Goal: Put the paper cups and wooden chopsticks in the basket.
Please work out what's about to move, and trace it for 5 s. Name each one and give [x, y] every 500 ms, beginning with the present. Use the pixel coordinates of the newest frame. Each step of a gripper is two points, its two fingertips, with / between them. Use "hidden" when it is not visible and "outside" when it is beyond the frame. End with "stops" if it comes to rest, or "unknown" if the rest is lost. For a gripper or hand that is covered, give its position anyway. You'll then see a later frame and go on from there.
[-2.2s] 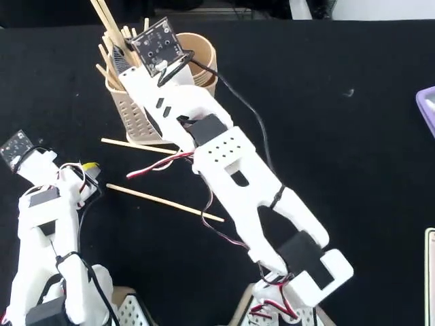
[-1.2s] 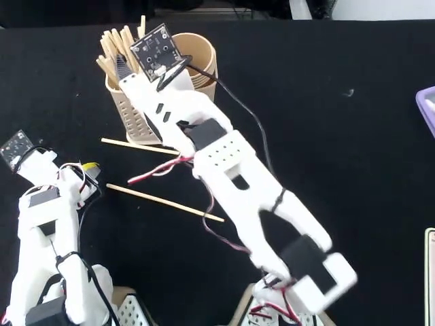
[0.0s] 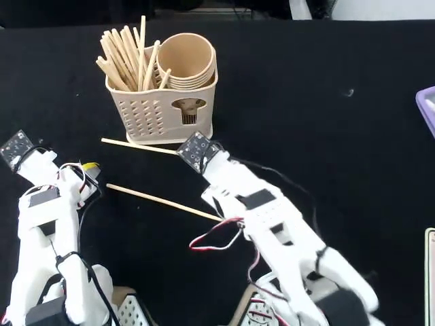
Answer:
wooden chopstick: [160, 149] [160, 149] [160, 149] [160, 149] [159, 151] [157, 153] [155, 156] [152, 170] [151, 178] [151, 180] [152, 188]
left gripper: [73, 187]/[99, 166] [69, 181]/[95, 159] [67, 175]/[94, 152] [76, 164]/[106, 143] [81, 160]/[113, 139] [83, 160]/[115, 139] [84, 159]/[116, 139] [77, 173]/[109, 164] [72, 178]/[105, 179] [86, 183]/[115, 175] [94, 187]/[125, 184]

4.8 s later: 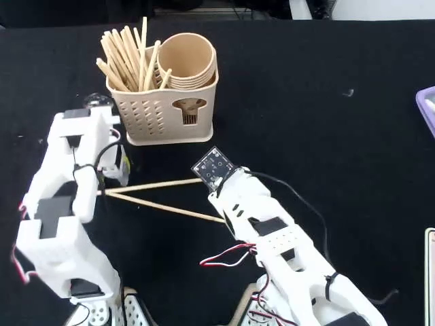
wooden chopstick: [152, 186] [152, 191] [152, 191] [152, 192] [145, 226] [142, 217] [144, 218] [145, 225] [136, 225] [113, 215] [69, 171]
wooden chopstick: [165, 207] [165, 207] [165, 207] [165, 207] [137, 247] [126, 220] [125, 218] [136, 227] [134, 228] [114, 218] [74, 181]
left gripper: [94, 188]/[125, 185] [94, 186]/[124, 182] [99, 211]/[135, 192] [103, 215]/[135, 190] [107, 206]/[113, 200] [102, 189]/[108, 184] [102, 187]/[108, 182] [110, 196]/[117, 192] [110, 197]/[116, 193] [94, 185]/[101, 181] [58, 156]/[65, 151]

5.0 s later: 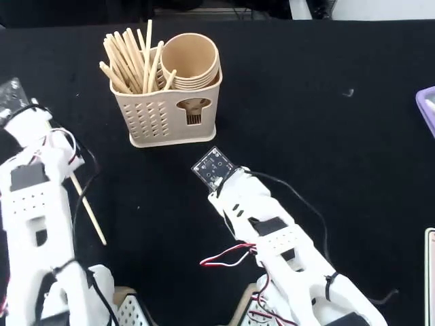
wooden chopstick: [69, 171] [51, 88] [69, 49] [96, 38] [115, 45] [124, 63] [129, 80] stops
wooden chopstick: [74, 181] [59, 103] [77, 60] [100, 46] [117, 51] [125, 68] [129, 85] stops
left gripper: [58, 156]/[65, 151] [41, 72]/[50, 65] [40, 21]/[53, 19] [60, 0]/[73, 0] [82, 0]/[93, 0] [93, 5]/[109, 3] [76, 45]/[98, 39] [22, 127]/[40, 119] [22, 171]/[37, 164] [59, 190]/[71, 187] [97, 209]/[104, 209]
right gripper: [214, 195]/[230, 181] [214, 195]/[230, 181] [214, 195]/[230, 181] [214, 195]/[230, 181] [214, 195]/[230, 181] [214, 195]/[230, 181] [214, 195]/[230, 181] [214, 195]/[230, 181] [225, 193]/[241, 182] [243, 190]/[259, 183] [260, 187]/[277, 184]

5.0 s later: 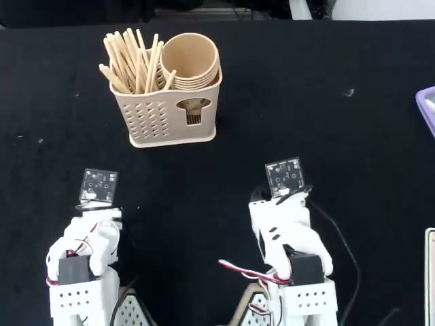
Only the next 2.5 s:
right gripper: [260, 187]/[277, 184] [263, 203]/[276, 201] [266, 220]/[276, 217] stops

